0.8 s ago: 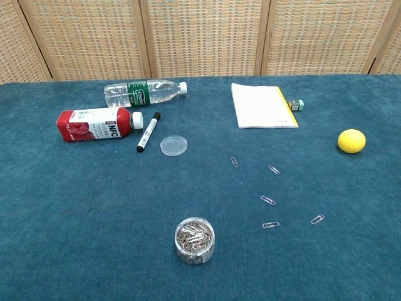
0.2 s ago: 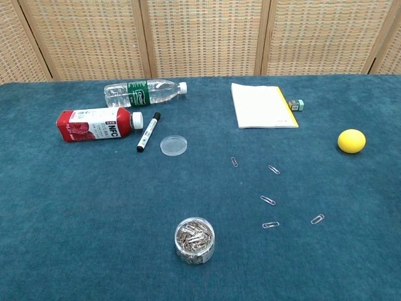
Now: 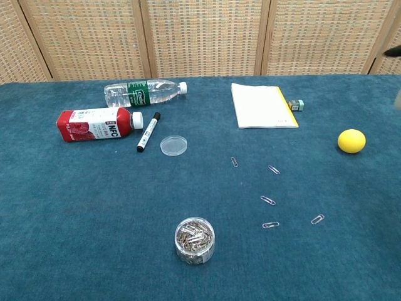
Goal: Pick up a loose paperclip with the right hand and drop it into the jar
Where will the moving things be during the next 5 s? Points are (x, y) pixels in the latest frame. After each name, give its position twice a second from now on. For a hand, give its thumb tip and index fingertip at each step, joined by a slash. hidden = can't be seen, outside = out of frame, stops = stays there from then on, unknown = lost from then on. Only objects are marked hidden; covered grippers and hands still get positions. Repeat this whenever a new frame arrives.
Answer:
silver paperclip: (318, 219) (318, 219) (318, 219) (318, 219) (320, 221) (320, 218) (297, 197) (247, 186) (213, 209) (202, 218) (196, 222)
right robot hand: outside (338, 184)/(321, 169) (316, 216)/(303, 204) (318, 222)/(308, 213) (319, 224)/(315, 218) (318, 222)/(319, 218) (296, 201)/(296, 197) (245, 191)/(246, 186) (210, 214)/(212, 209) (199, 222)/(201, 218) (193, 227)/(194, 223)

